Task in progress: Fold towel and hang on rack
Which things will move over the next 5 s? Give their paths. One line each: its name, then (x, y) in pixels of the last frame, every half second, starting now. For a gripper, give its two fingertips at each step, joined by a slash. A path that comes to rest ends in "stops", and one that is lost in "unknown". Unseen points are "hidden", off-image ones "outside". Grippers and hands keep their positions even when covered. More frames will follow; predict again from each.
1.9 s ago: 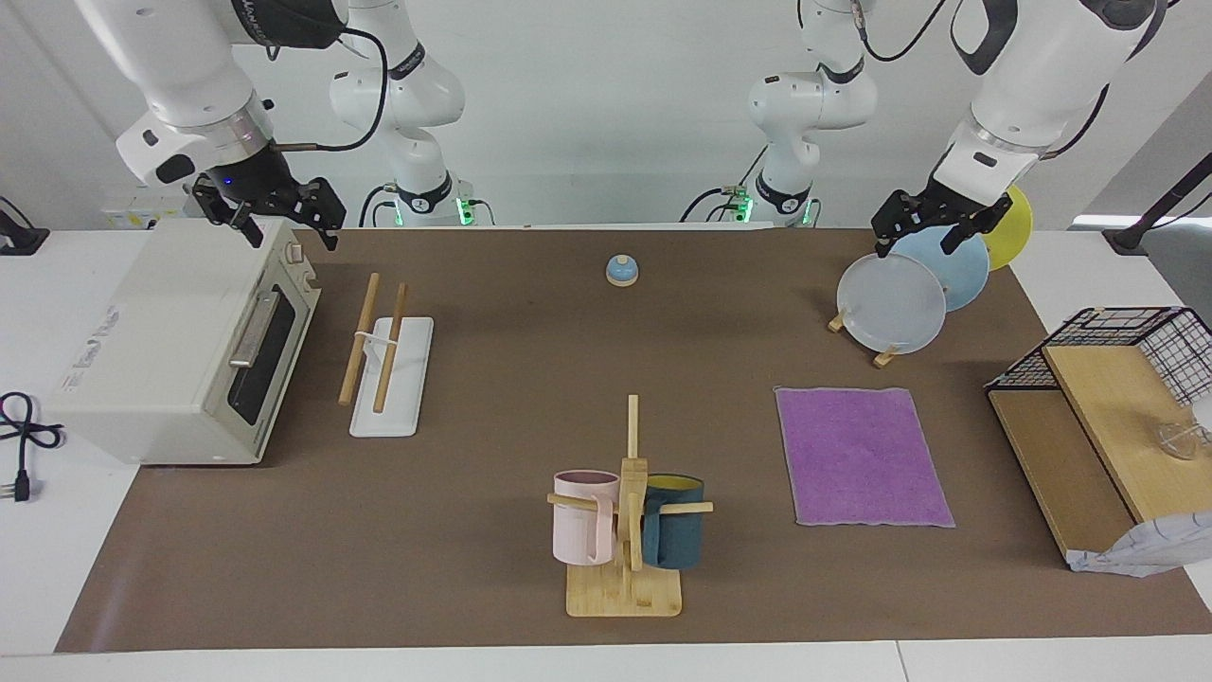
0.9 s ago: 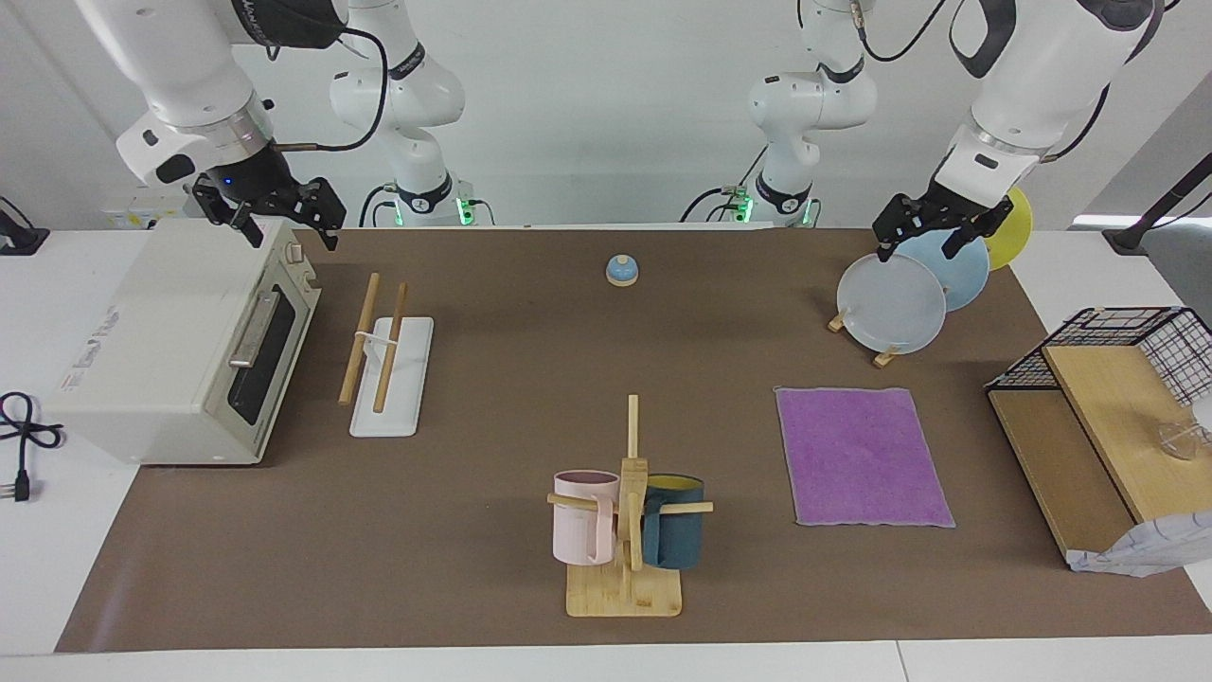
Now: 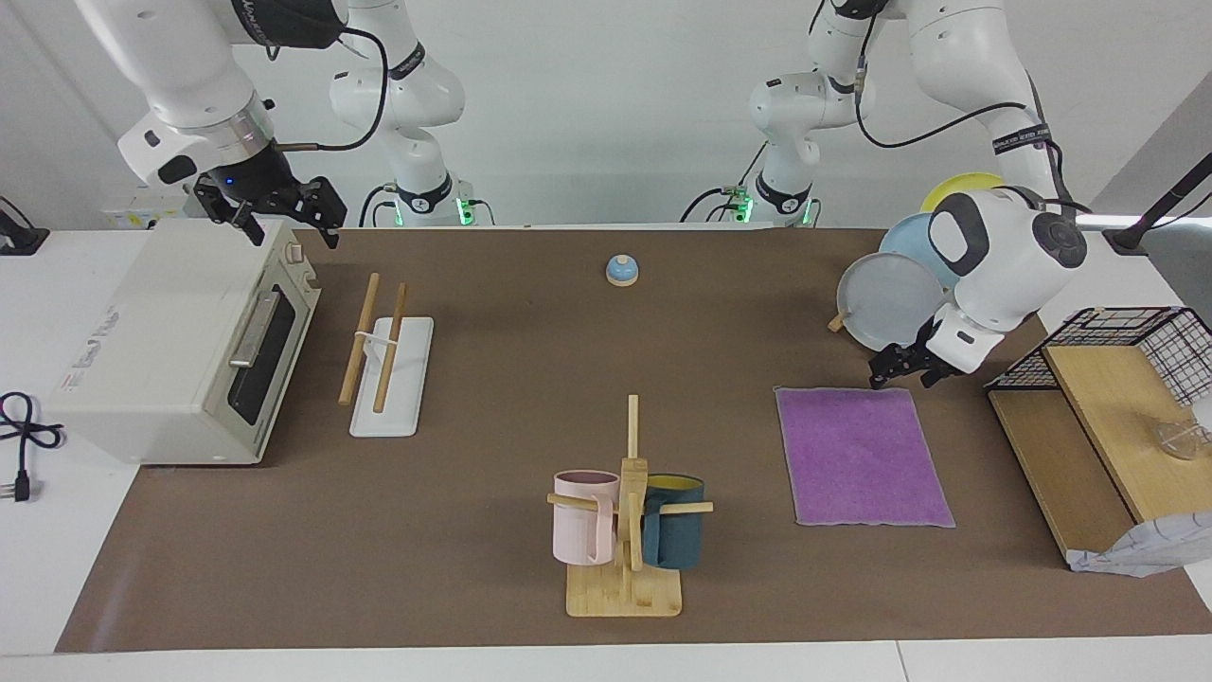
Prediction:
purple and grey towel: (864, 457) (864, 457) (864, 457) (864, 457) (864, 457) (864, 457) (864, 457) (864, 457) (847, 458) (818, 450) (803, 444)
robot's left gripper: (878, 385)/(926, 383) (892, 397)/(938, 397) (894, 401)/(937, 402) (893, 403)/(925, 404) (896, 403)/(921, 404) (900, 404)/(917, 404) (905, 404)/(906, 404) (903, 404)/(904, 404) (856, 388)/(857, 388) (764, 382)/(765, 382) (759, 383)/(785, 387)
robot's right gripper: (262, 240)/(331, 243) (265, 242)/(334, 245) (268, 241)/(335, 244) (271, 242)/(335, 244) (300, 248)/(322, 248) (314, 240)/(315, 240) stops

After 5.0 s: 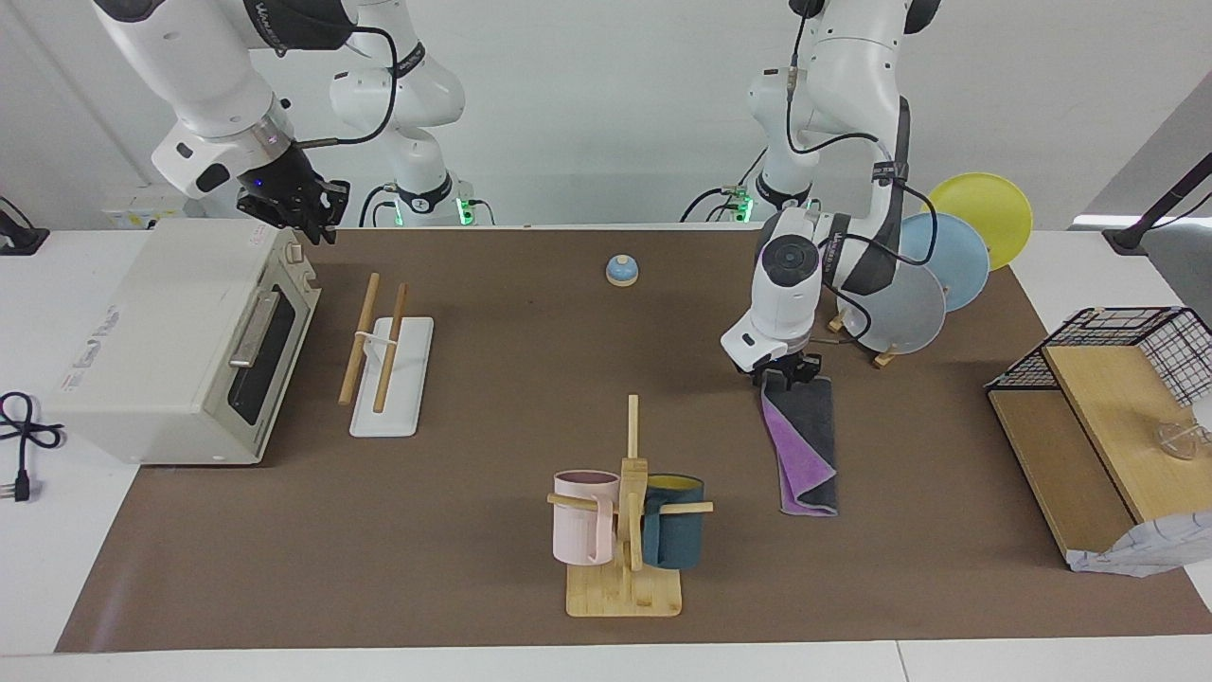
purple and grey towel: (803, 443) (803, 442) (803, 441) (803, 441) (799, 441) (816, 427) (811, 354) (785, 306) (729, 294) (682, 280) (647, 274)
robot's left gripper: (758, 383)/(787, 387) (786, 387)/(839, 396) (799, 400)/(843, 409) (809, 405)/(826, 408) (809, 405)/(810, 405) (817, 374)/(818, 374) (816, 314)/(817, 313) (792, 280)/(792, 279) (738, 274)/(737, 273) (700, 250)/(700, 249) (650, 247)/(649, 246)
robot's right gripper: (318, 239)/(331, 239) (317, 239)/(332, 239) (317, 239)/(332, 238) (318, 239)/(332, 238) (318, 239)/(333, 238) (324, 239)/(341, 237) (341, 238)/(362, 235) (382, 241)/(407, 235) (435, 241)/(467, 224) (527, 240)/(574, 200) (566, 258)/(609, 212)

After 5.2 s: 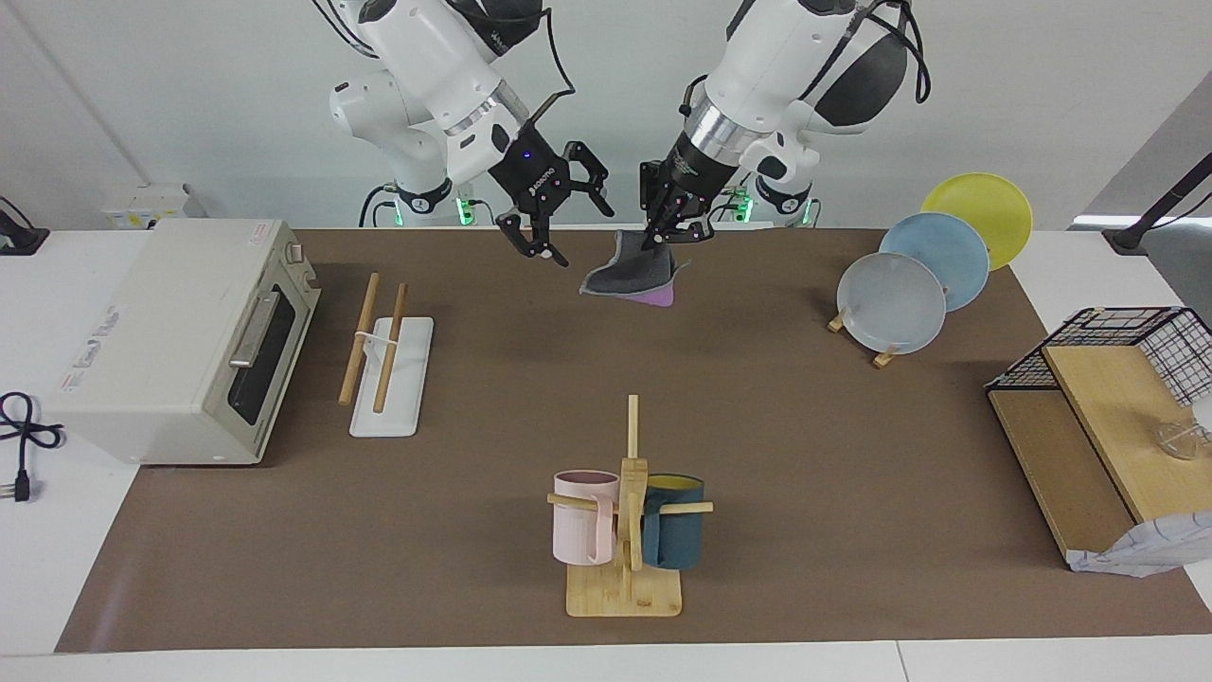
purple and grey towel: (636, 273) (636, 273) (638, 273) (639, 275) (646, 277) (619, 288) (512, 319) (420, 342) (352, 357) (357, 361) (398, 354)
robot's left gripper: (646, 245)/(646, 244) (647, 245)/(647, 244) (648, 247)/(647, 246) (648, 248)/(647, 246) (648, 249)/(647, 247) (660, 260)/(640, 235) (699, 282)/(669, 234) (765, 310)/(759, 263) (812, 317)/(831, 285) (857, 313)/(901, 298) (881, 278)/(942, 269)
robot's right gripper: (566, 266)/(608, 220) (586, 279)/(624, 234) (610, 297)/(640, 255) (638, 279)/(648, 264) (641, 273)/(642, 271) (623, 274)/(624, 272) (492, 305)/(494, 303) (387, 329)/(388, 327) (308, 330)/(309, 329) (312, 330)/(314, 329) (427, 326)/(427, 325)

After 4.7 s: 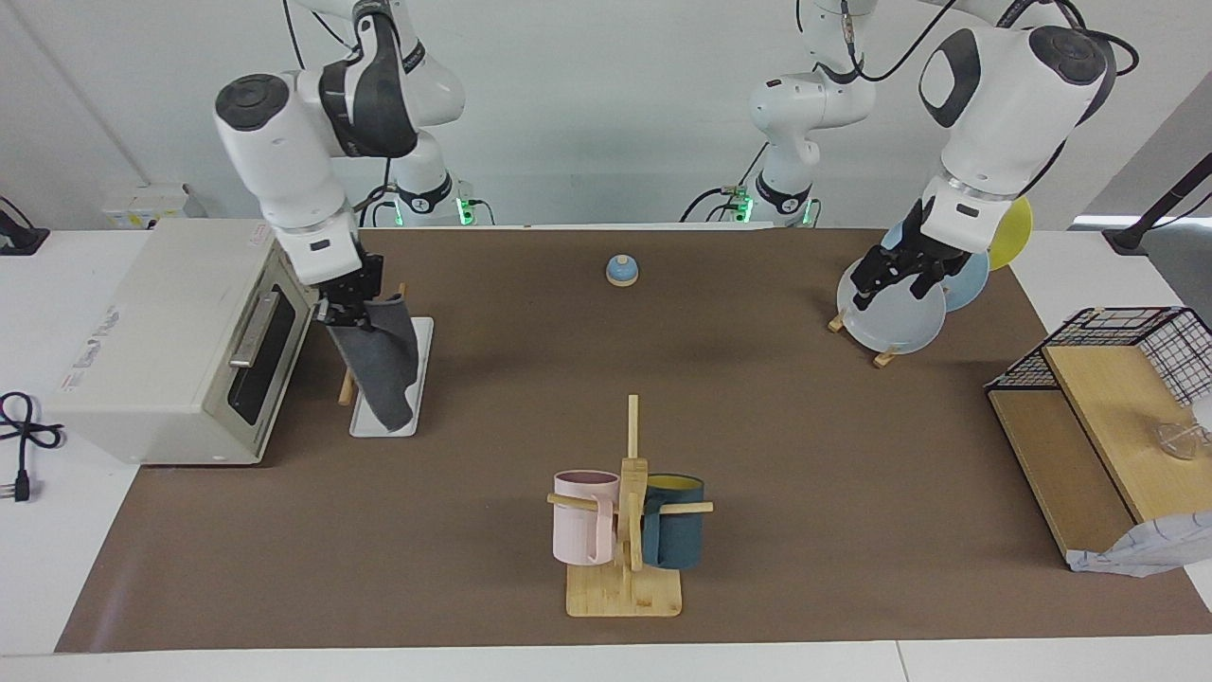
purple and grey towel: (379, 358) (410, 351) (372, 362) (367, 365) (369, 370) stops
robot's left gripper: (864, 305)/(917, 293) (883, 269)/(946, 262) (873, 269)/(935, 264) (861, 269)/(924, 265) stops
robot's right gripper: (368, 329)/(368, 328) (400, 331)/(401, 330) (340, 342)/(340, 341) (325, 348)/(326, 347) (324, 355)/(332, 331) (310, 356)/(327, 312) (281, 322)/(319, 278) (255, 272)/(324, 247) (298, 257)/(366, 250) (285, 257)/(352, 255) (283, 252)/(350, 254)

